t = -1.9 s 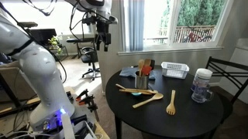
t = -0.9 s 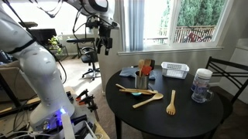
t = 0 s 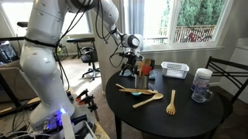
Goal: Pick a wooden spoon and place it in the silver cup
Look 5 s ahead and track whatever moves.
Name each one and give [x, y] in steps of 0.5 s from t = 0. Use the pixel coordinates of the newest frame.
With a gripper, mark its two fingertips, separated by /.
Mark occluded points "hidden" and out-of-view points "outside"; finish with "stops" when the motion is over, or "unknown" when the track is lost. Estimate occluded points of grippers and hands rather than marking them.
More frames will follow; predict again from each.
gripper: [130, 79]/[123, 76] [136, 80]/[129, 77] [136, 80]/[129, 77] [133, 82]/[126, 80] [130, 85]/[123, 82] [129, 88]/[123, 86] [131, 90]/[125, 87] [131, 93]/[127, 89] [134, 93]/[131, 88] [136, 92]/[134, 87] [137, 93]/[134, 88]

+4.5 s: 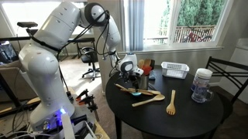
gripper: [137, 92]/[134, 87] [137, 93]/[134, 88] [136, 95]/[133, 90] [134, 93]/[130, 88] [130, 92]/[125, 87] [131, 90]/[127, 84] [131, 90]/[130, 83] [132, 91]/[132, 84] [133, 94]/[134, 87] stops

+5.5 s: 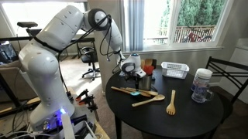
pale flat wooden spoon: [143, 92] [144, 91] [144, 90] [144, 88] [143, 85] [142, 79] [142, 75] [143, 70] [144, 66] stops
gripper: [137, 91]/[137, 85] [139, 92]/[138, 87] [140, 92]/[139, 89] [141, 91]/[140, 89] [140, 88]/[140, 86] [138, 82]/[138, 81] [139, 80]/[138, 79] [141, 74]/[140, 73] [141, 69]/[140, 68] stops

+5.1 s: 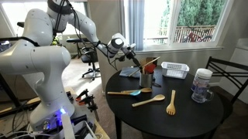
pale flat wooden spoon: [145, 66] [146, 64] [148, 61] [147, 58] [146, 57] [146, 59] [147, 61] [148, 64] [147, 66] [147, 68] [147, 68]
gripper: [142, 69]/[142, 69] [145, 68]/[145, 68] [146, 65]/[146, 65] [146, 60]/[146, 61] [147, 57]/[146, 58] [149, 57]/[148, 58] [150, 55]/[149, 55] [150, 54]/[148, 56] [148, 54]/[146, 56] [147, 55]/[145, 57] [142, 55]/[140, 57]

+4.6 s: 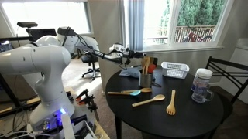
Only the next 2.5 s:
gripper: [146, 55]/[144, 57] [141, 54]/[139, 57] [138, 53]/[137, 56] [137, 53]/[136, 56] stops

